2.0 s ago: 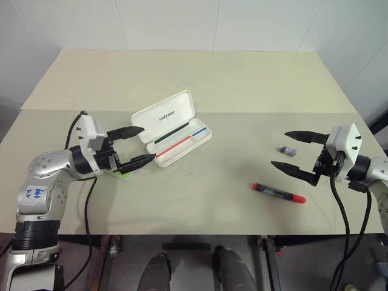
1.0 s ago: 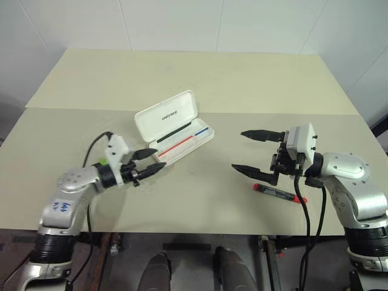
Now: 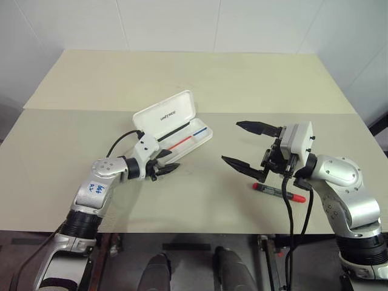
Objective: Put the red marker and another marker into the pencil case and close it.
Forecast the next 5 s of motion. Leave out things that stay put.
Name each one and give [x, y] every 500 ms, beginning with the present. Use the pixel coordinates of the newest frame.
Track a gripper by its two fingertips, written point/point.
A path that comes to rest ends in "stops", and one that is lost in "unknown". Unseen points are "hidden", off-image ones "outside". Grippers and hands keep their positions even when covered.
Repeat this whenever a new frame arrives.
white pencil case: [172, 129] [170, 127] [175, 127] [195, 146] [203, 159] [206, 161] [206, 161] [206, 161] [203, 162] stops
red and black marker: [279, 193] [279, 193] [279, 193] [279, 193] [279, 193] [279, 193] [279, 193] [278, 192] [275, 189] [272, 186] [276, 164]
left gripper: [172, 152]/[180, 164] [172, 155]/[178, 165] [172, 158]/[175, 162] [181, 176]/[184, 181] [183, 187]/[185, 192] [179, 181]/[181, 194] [170, 168]/[172, 193] [158, 159]/[160, 191] [158, 151]/[158, 185] [158, 144]/[156, 179] [153, 146]/[151, 181]
right gripper: [236, 123]/[221, 156] [236, 118]/[220, 150] [237, 113]/[219, 147] [242, 120]/[226, 153] [243, 130]/[229, 162] [250, 137]/[237, 168] [259, 146]/[247, 176] [275, 161]/[262, 186] [278, 173]/[270, 189] [281, 186]/[278, 193] [287, 164]/[284, 172]

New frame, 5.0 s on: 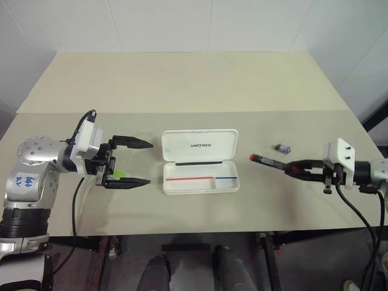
red and black marker: [276, 164] [213, 166] [199, 167] [196, 169] [199, 175] stops
left gripper: [153, 146]/[151, 181] [152, 150]/[152, 184] [155, 150]/[158, 184] [156, 150]/[159, 182] [151, 147]/[156, 179] [142, 150]/[140, 174] [132, 154]/[118, 170] [124, 158]/[103, 171] [118, 161]/[97, 177] [113, 165]/[94, 181] [115, 169]/[108, 178]
right gripper: [287, 164]/[284, 172] [226, 162]/[223, 173] [211, 162]/[208, 172] [200, 155]/[202, 176] [194, 150]/[199, 184] [210, 143]/[214, 177] [226, 132]/[227, 166] [234, 126]/[235, 160] [231, 126]/[232, 159] [229, 125]/[231, 159] [229, 124]/[230, 158]

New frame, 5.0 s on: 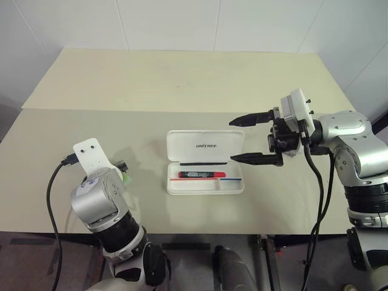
green highlighter: [113, 173] [110, 155] [107, 133] [165, 93] [196, 165] [199, 177] [196, 183] [195, 184] [195, 184] [195, 184] [191, 185]
left gripper: [115, 169]/[108, 178] [113, 148]/[104, 156] [111, 123]/[99, 129] [160, 84]/[174, 93] [202, 158]/[205, 174] [205, 170]/[206, 183] [201, 176]/[200, 189] [199, 174]/[197, 195] [197, 146]/[197, 178] [191, 106]/[195, 141] [181, 108]/[185, 142]
right gripper: [229, 124]/[230, 158] [228, 125]/[229, 158] [228, 126]/[229, 158] [262, 129]/[257, 160] [276, 135]/[266, 167] [277, 132]/[263, 163] [275, 131]/[261, 162] [272, 129]/[258, 160] [279, 132]/[265, 159] [292, 137]/[278, 158] [284, 139]/[272, 156]

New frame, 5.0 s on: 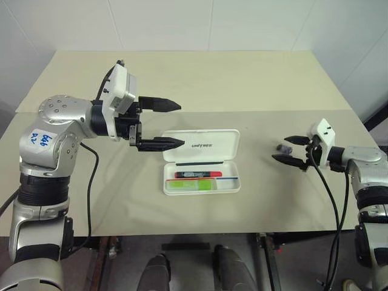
small purple sharpener: [284, 149] [282, 148] [273, 147] [263, 152] [235, 172] [224, 180] stops
left gripper: [181, 108]/[185, 142] [181, 105]/[185, 142] [168, 119]/[172, 153] [152, 135]/[155, 165] [138, 153]/[143, 184] [150, 149]/[155, 180] [154, 145]/[160, 175] [156, 143]/[162, 174] [153, 140]/[160, 167] [150, 128]/[154, 144] [147, 117]/[149, 121]
right gripper: [284, 139]/[272, 156] [285, 140]/[272, 156] [274, 142]/[267, 153] [264, 149]/[260, 157] [236, 168]/[233, 177] [224, 175]/[222, 184] [224, 175]/[222, 187] [223, 160]/[223, 188] [241, 147]/[238, 177] [252, 142]/[246, 171] [263, 137]/[255, 166]

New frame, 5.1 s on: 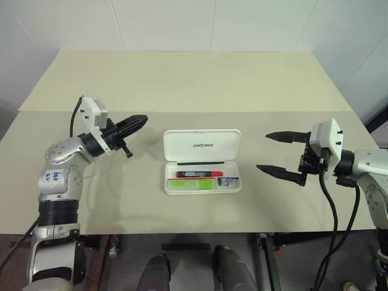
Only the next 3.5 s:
white pencil case: [203, 162] [205, 164] [206, 171] [207, 176] stops
left gripper: [146, 116]/[148, 118] [169, 132]/[170, 134] [178, 144]/[179, 147] [184, 163]/[185, 166] [193, 179]/[193, 182] [195, 173]/[195, 176] [178, 138]/[180, 143] [151, 127]/[161, 147]
right gripper: [265, 136]/[256, 165] [263, 135]/[253, 166] [261, 136]/[251, 166] [259, 132]/[248, 162] [251, 125]/[241, 156] [248, 125]/[238, 156] [252, 130]/[242, 159] [279, 135]/[268, 163]

